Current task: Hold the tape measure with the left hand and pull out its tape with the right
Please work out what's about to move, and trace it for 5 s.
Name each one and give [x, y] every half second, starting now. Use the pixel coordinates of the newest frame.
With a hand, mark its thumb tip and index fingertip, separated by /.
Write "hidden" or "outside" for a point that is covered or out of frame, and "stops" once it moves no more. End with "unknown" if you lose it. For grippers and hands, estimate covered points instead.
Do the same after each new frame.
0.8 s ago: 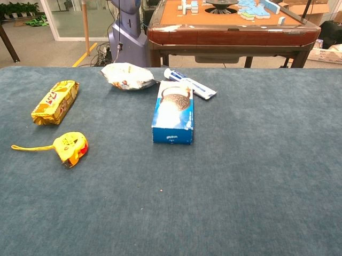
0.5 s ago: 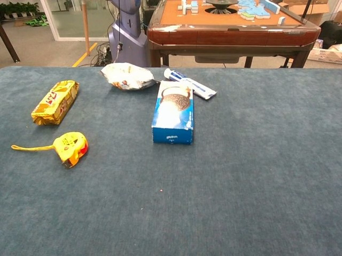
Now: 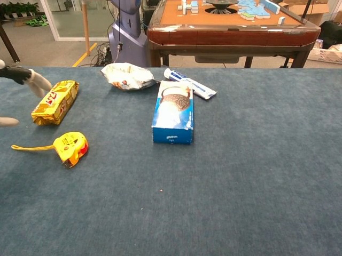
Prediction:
yellow tape measure: [71, 148] [71, 148] [69, 149] [68, 153] [71, 158] [71, 157] [69, 154] [65, 151] [65, 151] [65, 151] [63, 146]
left hand: [18, 122]/[51, 88] [37, 137]/[75, 108] [43, 150]/[86, 125] [27, 160]/[70, 134] [27, 163]/[67, 134] [64, 165]/[94, 127] [64, 162]/[90, 125] [49, 162]/[78, 126] [54, 166]/[80, 133] [60, 165]/[80, 139] [62, 159]/[77, 135]

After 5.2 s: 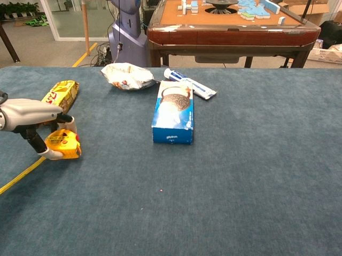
yellow tape measure: [63, 144] [71, 99] [90, 77] [105, 66] [111, 61] [114, 63] [113, 64] [109, 66] [102, 67] [101, 67] [86, 80]
left hand: [62, 156]/[75, 133] [70, 107]/[84, 87] [90, 83]/[101, 62] [106, 69]/[111, 49] [114, 64]/[117, 44] [116, 65]/[119, 45] [115, 67]/[119, 47] [110, 68]/[114, 48] [103, 69]/[107, 50] [102, 69]/[105, 50] [87, 83]/[94, 63]
right hand: outside outside [227, 48]/[219, 0] [165, 53]/[160, 0] [138, 55]/[136, 5] [129, 56]/[129, 7] [125, 55]/[128, 8] [128, 50]/[131, 16] [133, 42]/[135, 31] [134, 32]/[137, 30] [160, 18]/[162, 14]

